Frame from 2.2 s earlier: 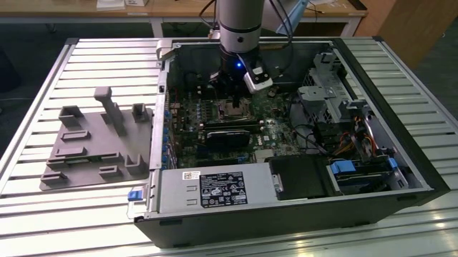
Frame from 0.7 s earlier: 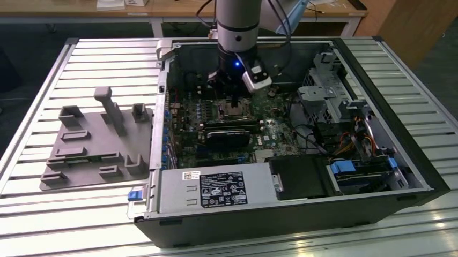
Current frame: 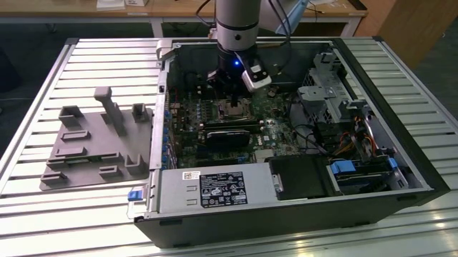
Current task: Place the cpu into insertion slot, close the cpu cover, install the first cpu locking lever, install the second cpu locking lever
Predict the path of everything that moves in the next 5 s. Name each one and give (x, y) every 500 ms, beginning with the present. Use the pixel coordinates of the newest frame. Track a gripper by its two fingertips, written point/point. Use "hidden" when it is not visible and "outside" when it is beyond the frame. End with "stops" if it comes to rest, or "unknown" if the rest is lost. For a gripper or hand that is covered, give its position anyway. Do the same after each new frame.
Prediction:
gripper: (235, 106)/(235, 106) (231, 107)/(231, 107) (228, 107)/(228, 107) (226, 109)/(226, 109) stops

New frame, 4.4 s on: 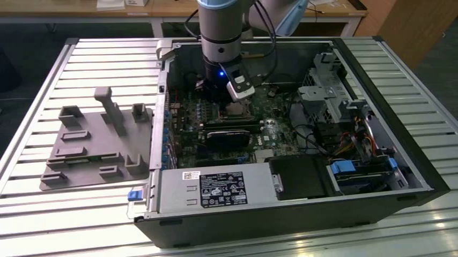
gripper: (224, 113)/(224, 113) (224, 112)/(224, 112) (224, 110)/(224, 110) (224, 109)/(224, 109) (225, 109)/(225, 109) (231, 109)/(231, 109) (236, 108)/(236, 108) (236, 108)/(236, 108) (236, 106)/(236, 106) stops

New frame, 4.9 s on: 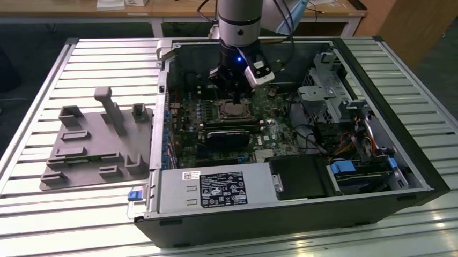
gripper: (237, 104)/(237, 104) (237, 104)/(237, 104) (237, 104)/(237, 104) (235, 104)/(235, 104) (230, 104)/(230, 104) (224, 105)/(223, 105) (218, 105)/(218, 105) (214, 105)/(214, 105) (211, 100)/(211, 100) stops

